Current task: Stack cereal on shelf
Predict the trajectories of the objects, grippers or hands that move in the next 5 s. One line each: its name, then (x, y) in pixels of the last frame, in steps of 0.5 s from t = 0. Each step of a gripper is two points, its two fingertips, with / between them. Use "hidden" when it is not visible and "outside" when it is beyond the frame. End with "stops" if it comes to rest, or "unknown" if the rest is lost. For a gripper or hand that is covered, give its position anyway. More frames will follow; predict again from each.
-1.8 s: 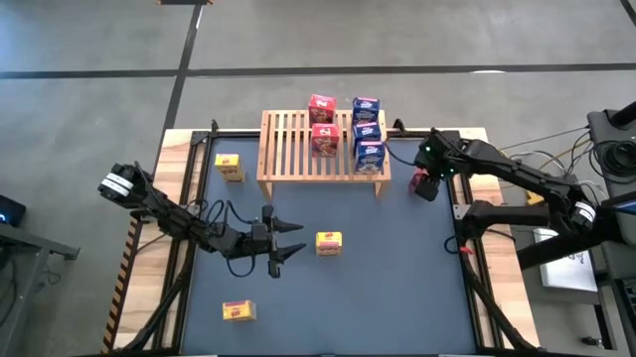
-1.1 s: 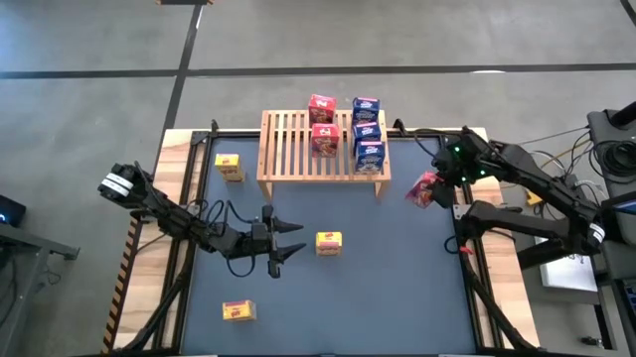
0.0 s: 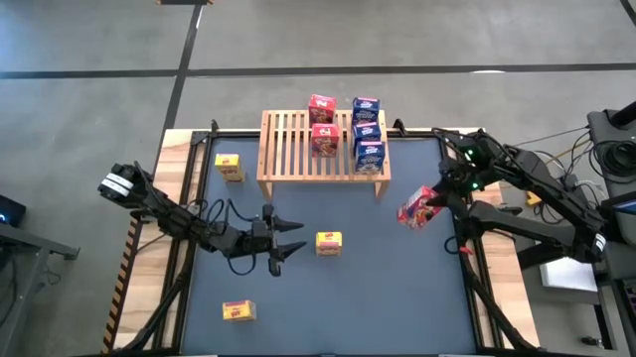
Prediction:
red cereal box: (419, 207) (422, 207) (425, 207) (418, 203) (400, 208) (375, 228) (369, 237) (361, 248) (357, 246) (357, 242) (357, 241)
robot's left gripper: (304, 227)/(306, 242) (304, 225)/(306, 240) (304, 221)/(307, 237) (304, 219)/(307, 235) (304, 219)/(307, 235) (305, 221)/(308, 237) (306, 222)/(309, 241) (310, 221)/(313, 241) (319, 230)/(323, 251) (329, 232)/(334, 254) (339, 233)/(346, 257)
robot's right gripper: (427, 204)/(427, 197) (429, 204)/(428, 196) (430, 203)/(429, 195) (424, 198)/(422, 189) (405, 206)/(402, 196) (385, 227)/(382, 216) (382, 237)/(379, 225) (373, 248)/(369, 236) (365, 246)/(363, 234) stops

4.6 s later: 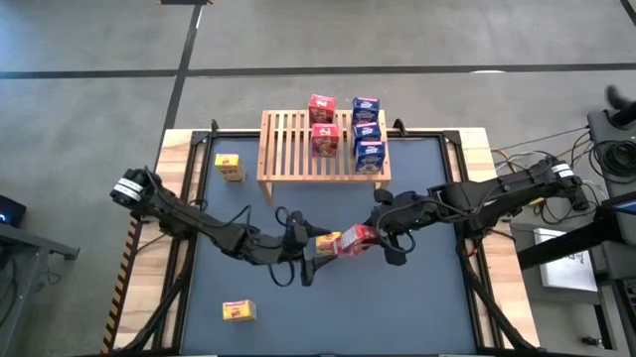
red cereal box: (357, 241) (357, 241) (358, 242) (359, 243) (358, 240) (356, 230) (325, 199) (322, 181) (328, 166) (328, 159) (327, 157)
robot's left gripper: (331, 233)/(337, 255) (340, 233)/(347, 255) (345, 235)/(350, 254) (348, 242)/(349, 252) (347, 238)/(349, 249) (346, 227)/(348, 239) (319, 199)/(321, 210) (314, 166)/(315, 175) (326, 162)/(327, 171) (323, 158)/(324, 166) (322, 157)/(324, 167)
robot's right gripper: (363, 242)/(361, 230) (363, 243)/(361, 231) (364, 245)/(362, 233) (364, 246)/(362, 234) (372, 246)/(367, 226) (394, 238)/(388, 217) (395, 253)/(386, 232) (398, 259)/(389, 238) (402, 257)/(393, 238) stops

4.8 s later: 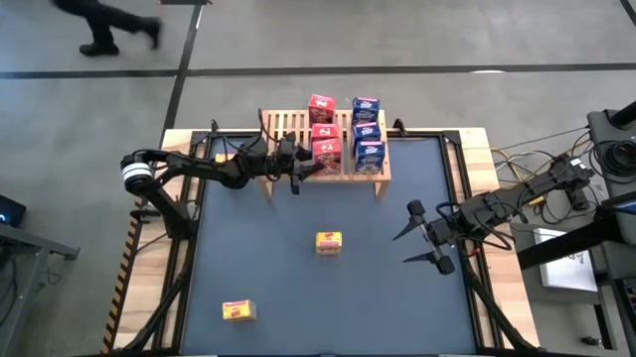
yellow cereal box: (230, 168) (230, 168) (230, 168) (230, 168) (230, 168) (230, 168) (230, 168) (230, 168) (232, 168) (238, 156) (247, 132)
robot's left gripper: (322, 157)/(324, 166) (319, 157)/(321, 169) (309, 155)/(312, 167) (275, 158)/(280, 170) (234, 160)/(244, 170) (220, 150)/(234, 163) (223, 152)/(233, 167) (217, 152)/(226, 167) (221, 162)/(228, 172) (223, 149)/(230, 158) (223, 119)/(231, 129)
robot's right gripper: (403, 260)/(393, 241) (402, 261)/(393, 242) (402, 261)/(393, 243) (403, 262)/(394, 244) (402, 263)/(392, 245) (392, 268)/(383, 250) stops

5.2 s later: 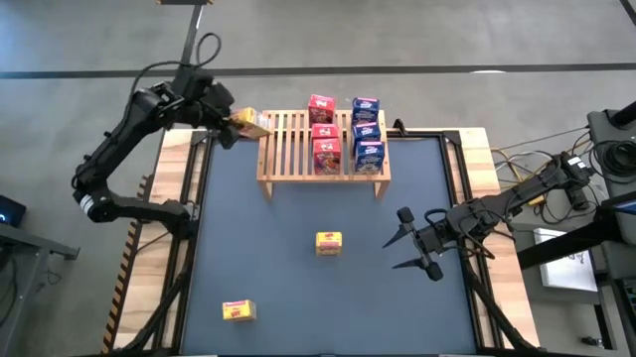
yellow cereal box: (251, 123) (270, 115) (276, 111) (275, 112) (275, 113) stops
robot's left gripper: (235, 116)/(242, 126) (254, 106)/(260, 116) (261, 102)/(267, 112) (264, 102)/(270, 113) (264, 101)/(272, 116) (268, 105)/(273, 115) (272, 108)/(274, 117) (275, 110)/(276, 119) (277, 106)/(277, 119) (274, 101)/(275, 117) (257, 96)/(260, 113)

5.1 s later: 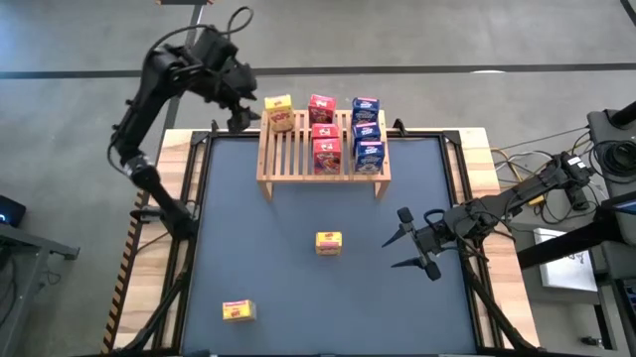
robot's left gripper: (255, 102)/(259, 119) (252, 150)/(253, 167) (275, 196)/(274, 214) (295, 212)/(297, 230) (304, 219)/(305, 236) (305, 219)/(307, 236) (306, 220)/(307, 237) (305, 220)/(307, 237) (295, 218)/(297, 234) stops
robot's right gripper: (391, 266)/(383, 248) (391, 266)/(383, 248) (391, 266)/(382, 248) (369, 264)/(364, 247) (362, 246)/(359, 230) (361, 244)/(359, 228) (350, 251)/(348, 232) (349, 252)/(348, 228) (346, 253)/(344, 229) (337, 257)/(336, 233) (337, 257)/(335, 235)

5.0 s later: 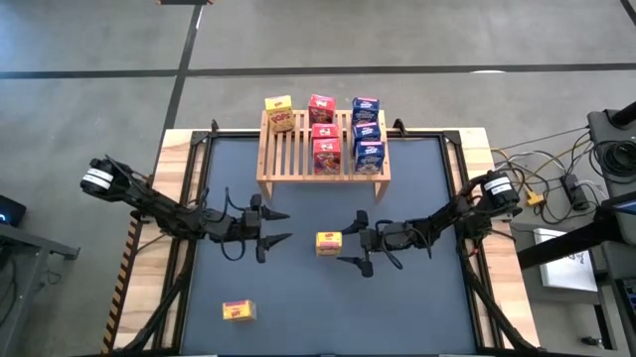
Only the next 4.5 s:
robot's left gripper: (290, 218)/(292, 234) (290, 218)/(292, 234) (290, 218)/(292, 234) (290, 218)/(292, 234) (291, 220)/(292, 235) (309, 232)/(309, 249) (319, 225)/(321, 247) (321, 226)/(323, 247) (323, 230)/(324, 246) (323, 231)/(324, 243)
robot's right gripper: (337, 257)/(335, 235) (336, 254)/(335, 238) (336, 252)/(336, 239) (336, 250)/(336, 240) (339, 244)/(339, 234) stops

